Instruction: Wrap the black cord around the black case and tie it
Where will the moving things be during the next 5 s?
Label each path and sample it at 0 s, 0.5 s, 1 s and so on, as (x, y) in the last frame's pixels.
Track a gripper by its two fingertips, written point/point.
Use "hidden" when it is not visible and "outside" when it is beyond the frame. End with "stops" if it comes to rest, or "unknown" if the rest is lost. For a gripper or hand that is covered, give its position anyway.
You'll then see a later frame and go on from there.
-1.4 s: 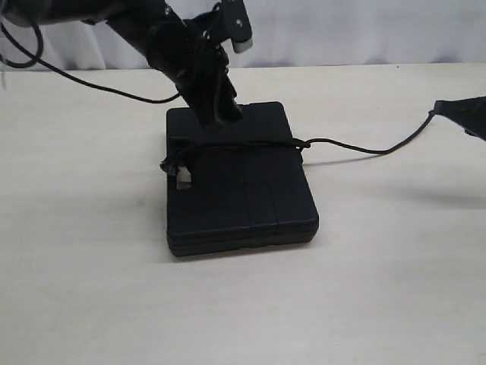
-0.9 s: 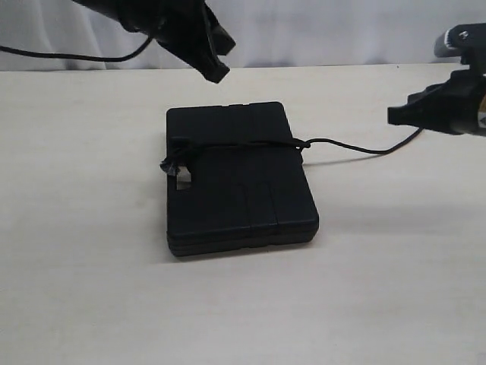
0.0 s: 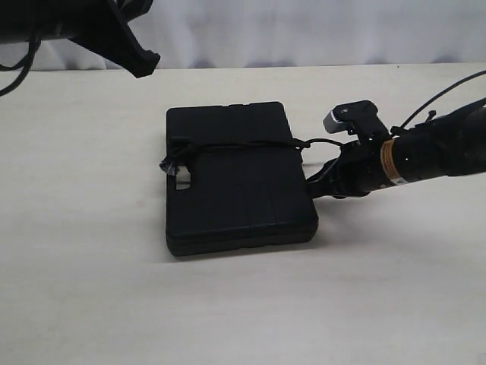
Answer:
black plastic case: (238, 179) (226, 179) (214, 178) (207, 178) stops
black cord: (289, 144) (284, 147) (280, 151) stops
robot's left gripper: outside (146, 3)/(146, 3) outside outside outside outside outside outside outside outside outside
robot's right gripper: (306, 185)/(308, 184) (277, 189)/(279, 189) (330, 108)/(332, 107) (439, 63)/(443, 62) outside outside stops

